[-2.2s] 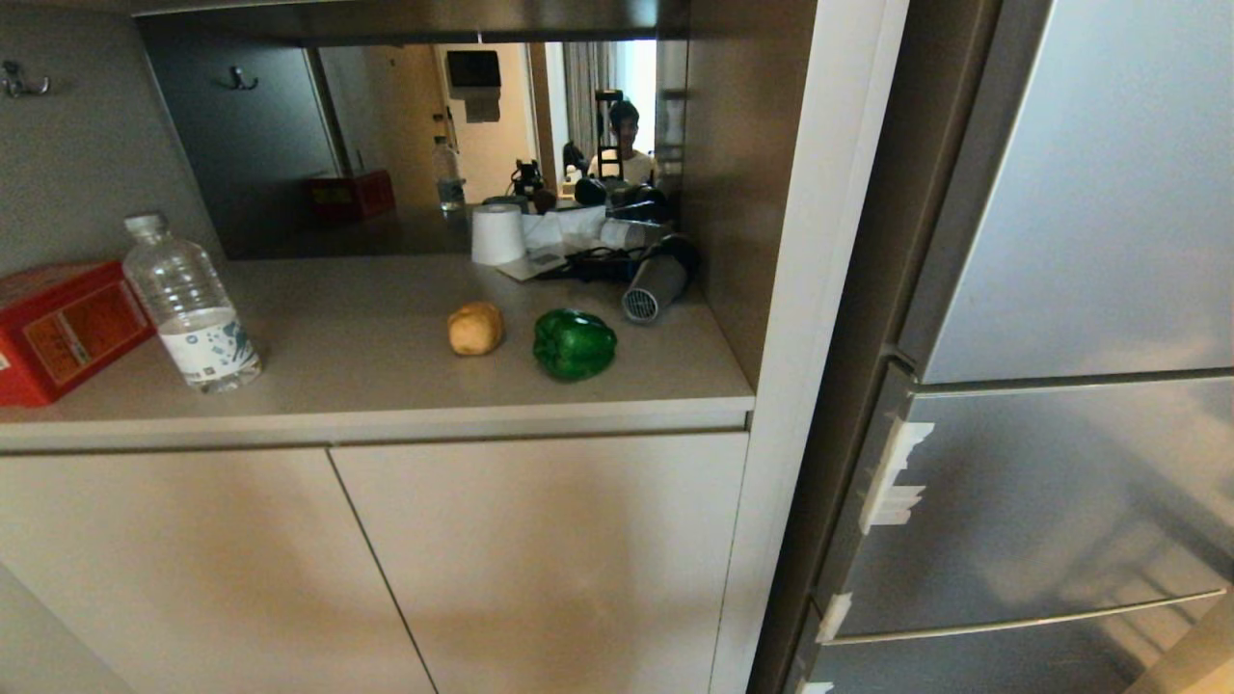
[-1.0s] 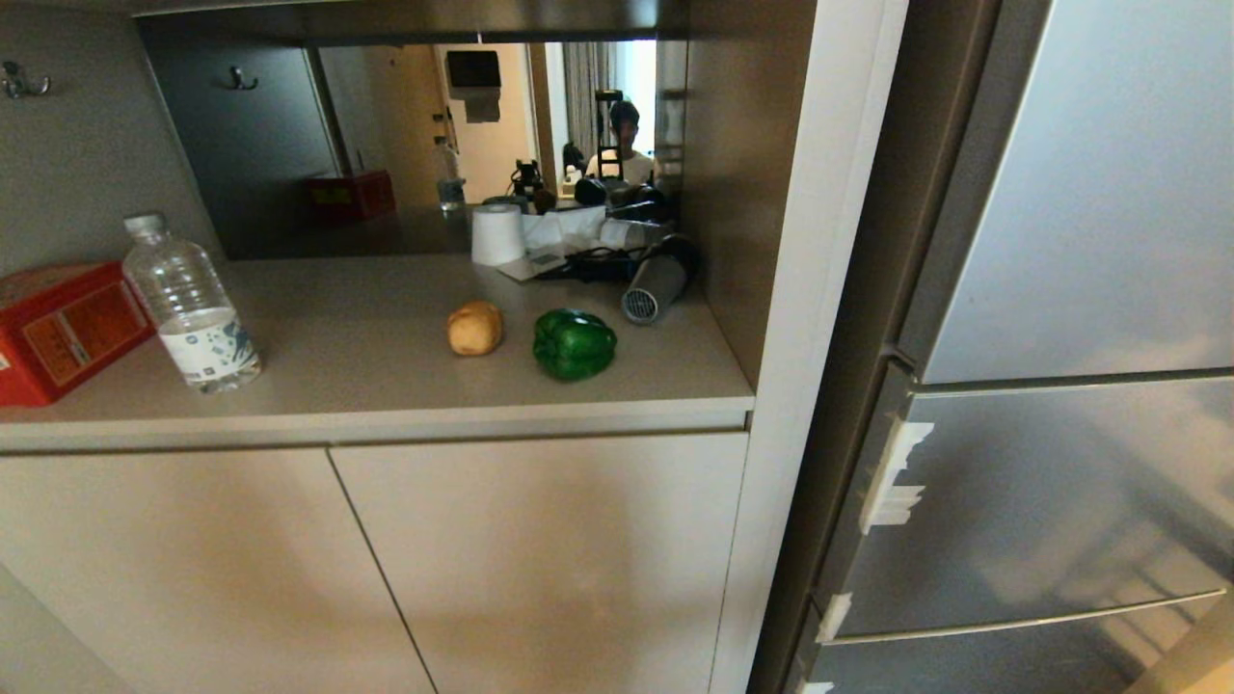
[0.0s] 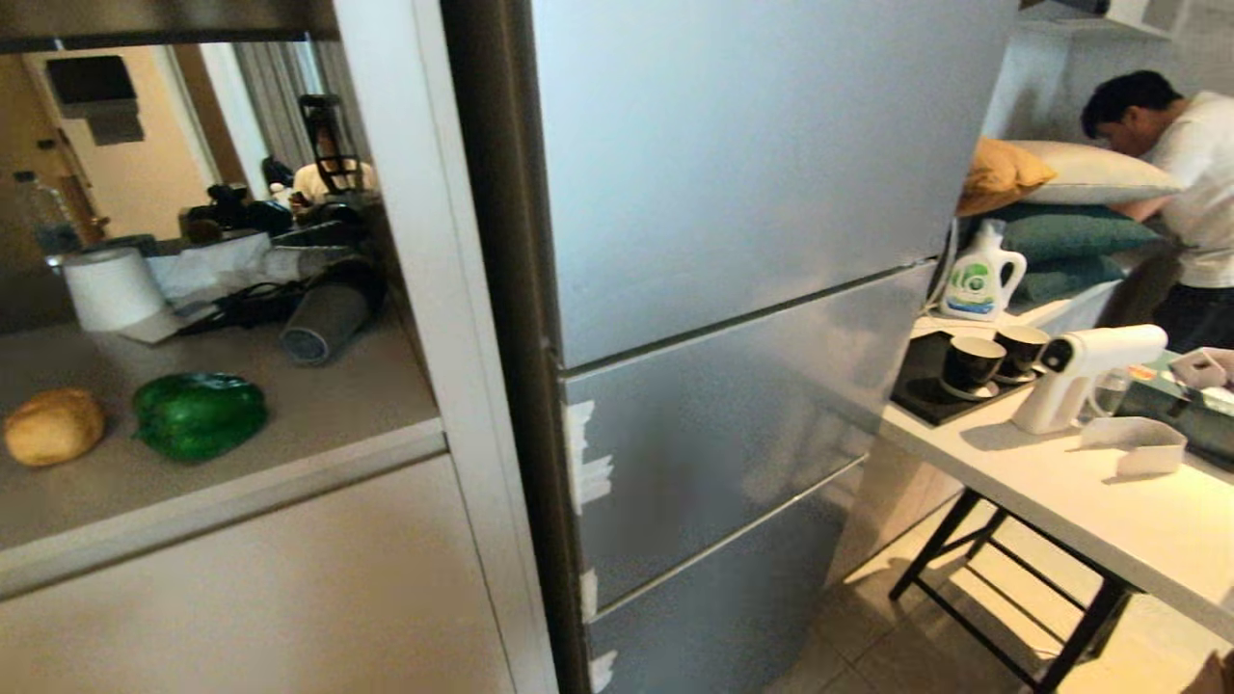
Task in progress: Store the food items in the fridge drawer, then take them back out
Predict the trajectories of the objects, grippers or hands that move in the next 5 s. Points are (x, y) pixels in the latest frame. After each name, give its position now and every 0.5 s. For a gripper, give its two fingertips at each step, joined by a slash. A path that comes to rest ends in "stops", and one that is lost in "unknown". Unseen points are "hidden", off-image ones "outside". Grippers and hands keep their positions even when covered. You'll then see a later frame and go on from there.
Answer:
silver fridge door: (733, 424) (683, 426) (681, 426) (681, 426) (681, 426) (681, 426) (681, 426) (681, 426) (681, 426) (683, 426) (694, 434)
robot's left gripper: outside outside outside (212, 623)/(215, 625) (326, 504)/(329, 505) (395, 447)/(398, 448) (446, 419)/(449, 419) (467, 410)/(470, 410) (491, 417)/(495, 418) (515, 424)/(518, 424) (542, 441)/(545, 442)

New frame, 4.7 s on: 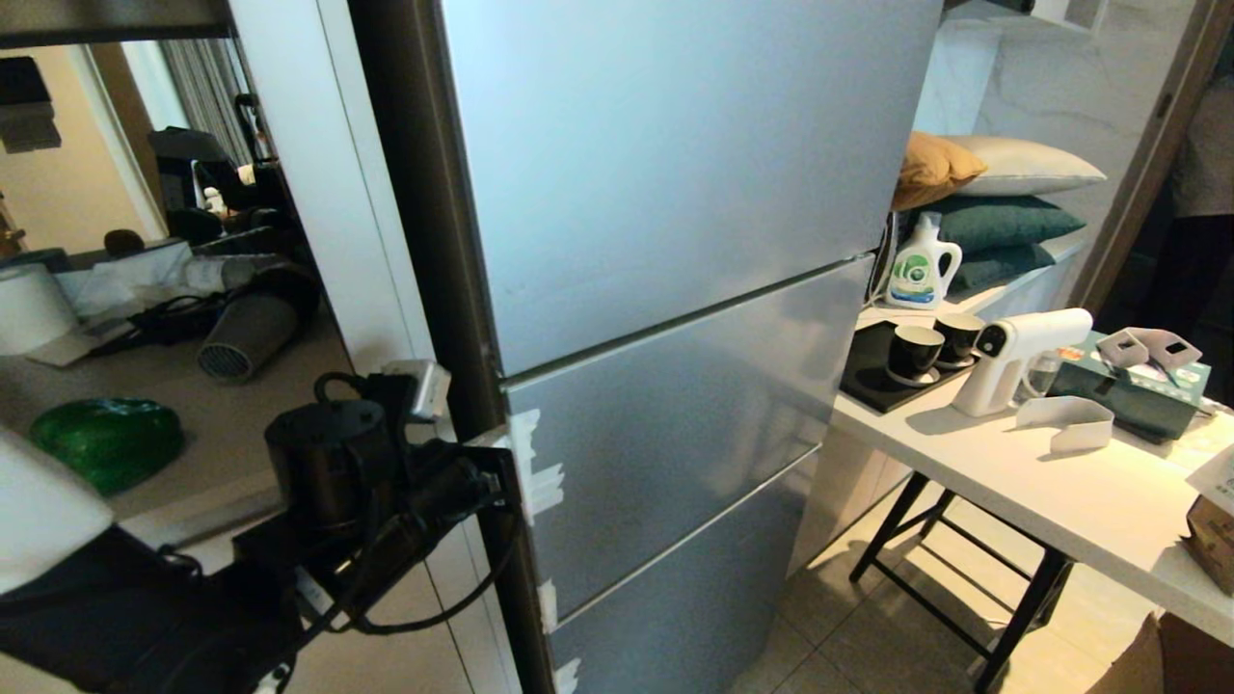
silver fridge door: (684, 426) (699, 439) (708, 451) (730, 478) (770, 504) (936, 512) (1013, 486) (1020, 471) (1017, 458) stops
robot's left gripper: (525, 428)/(528, 428) (550, 449)/(553, 450) (567, 471)/(570, 472) (599, 515)/(602, 517) (651, 578)/(654, 581) (684, 611)/(688, 614) (676, 611)/(680, 614) (602, 514)/(606, 516) (249, 386)/(253, 385) outside outside

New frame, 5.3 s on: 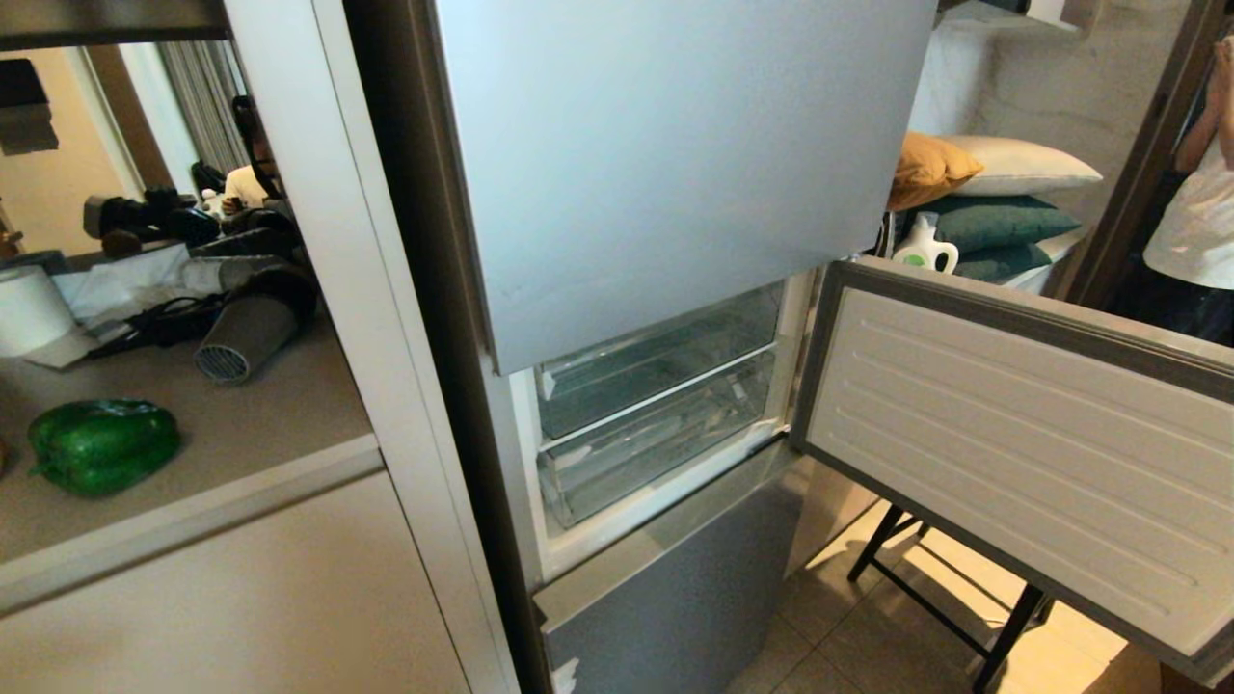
silver fridge door: (1016, 451) (1016, 451) (1016, 451) (1017, 447) (1018, 443) (1021, 428) (1028, 404) (1035, 368) (1043, 329) (1054, 293) (1107, 294)
clear plastic drawer: (656, 436) (656, 436) (656, 436) (656, 432) (656, 429) (656, 417) (656, 397) (656, 371) (657, 342) (662, 316) (735, 318)

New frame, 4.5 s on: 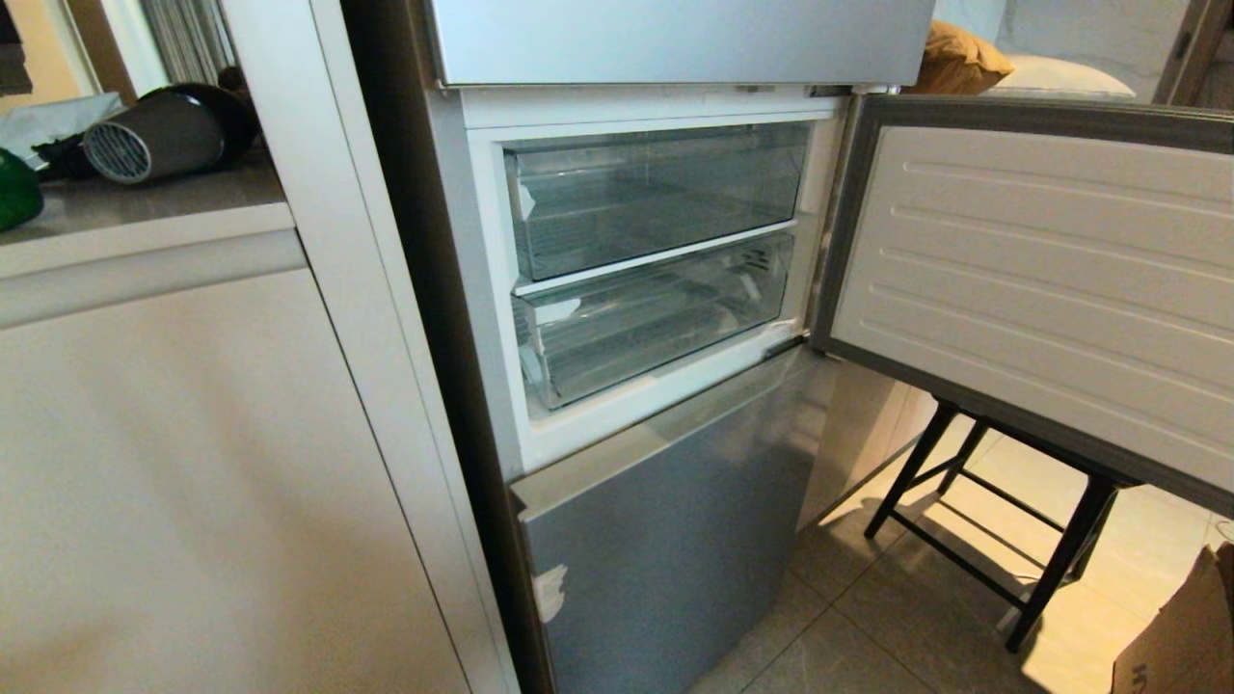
silver fridge door: (1051, 293) (1104, 294) (1156, 294) (1192, 295) stops
clear plastic drawer: (657, 316) (730, 318) (802, 321) (850, 322) stops
robot's right gripper: outside outside outside outside outside (1013, 426)/(1015, 426) (945, 371)/(946, 371) (893, 365)/(937, 353) (875, 345)/(945, 320) (861, 349)/(940, 312) (864, 324)/(950, 287)

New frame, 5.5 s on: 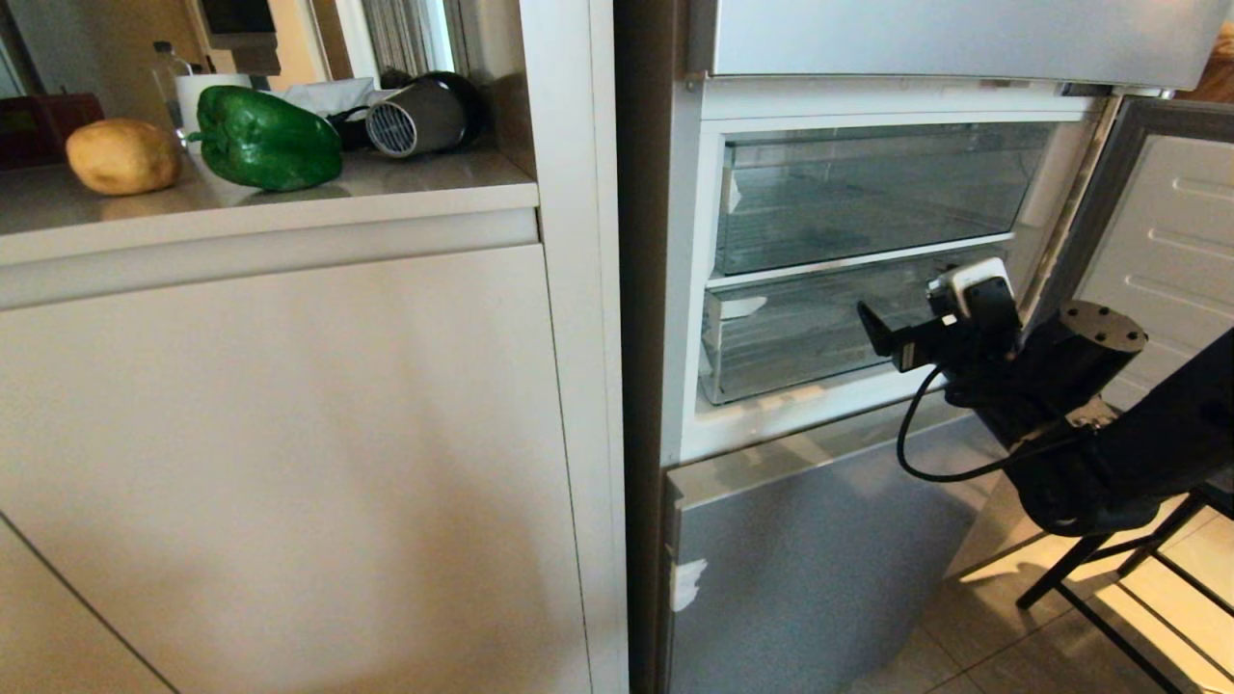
clear plastic drawer: (850, 322) (850, 322) (850, 322) (850, 322) (850, 322) (850, 322) (850, 322) (850, 322) (853, 323) (863, 332) (877, 343)
robot's right gripper: (865, 302)/(953, 266) (862, 301)/(950, 265) (862, 296)/(949, 261) (868, 287)/(958, 251) (866, 303)/(955, 266) (857, 303)/(942, 269) (852, 295)/(935, 261) (853, 285)/(937, 251) (859, 281)/(945, 247) (872, 293)/(963, 256) (891, 309)/(989, 269)

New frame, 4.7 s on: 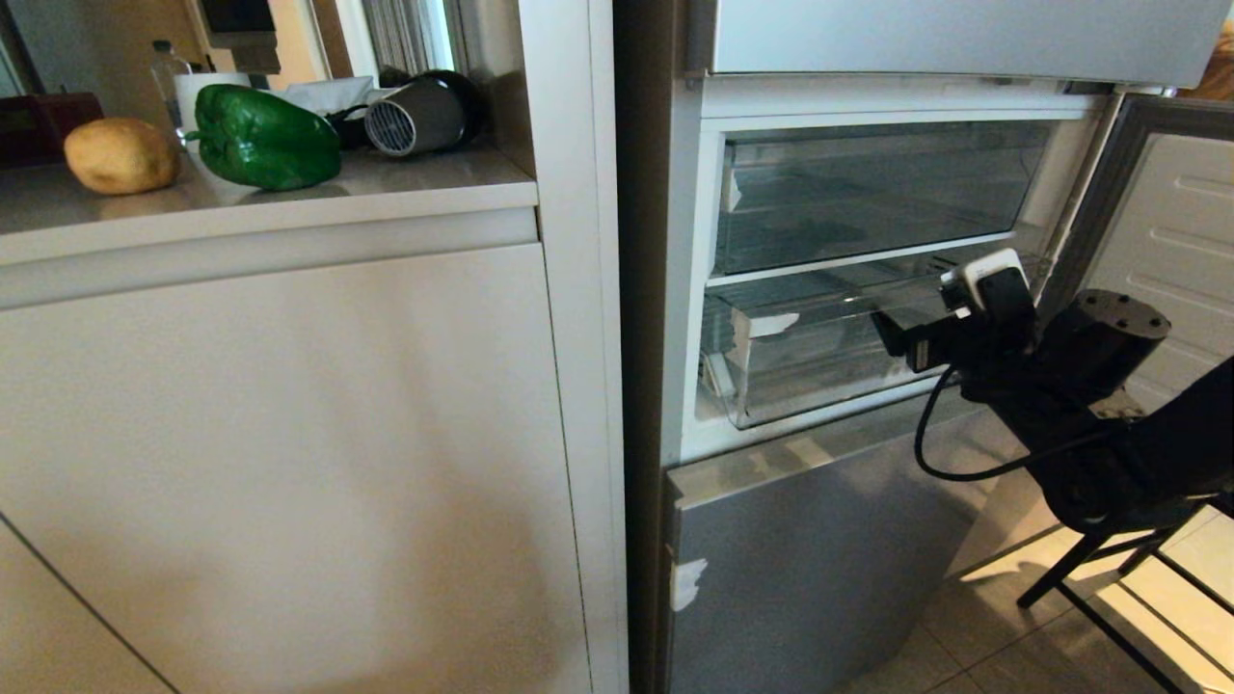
clear plastic drawer: (868, 335) (882, 346) (893, 356) (904, 366) stops
robot's right gripper: (878, 298)/(971, 260) (898, 314)/(998, 274) (923, 340)/(1031, 295) (937, 378)/(1047, 329) (958, 425)/(1071, 372) (1090, 453)/outside outside outside outside outside outside

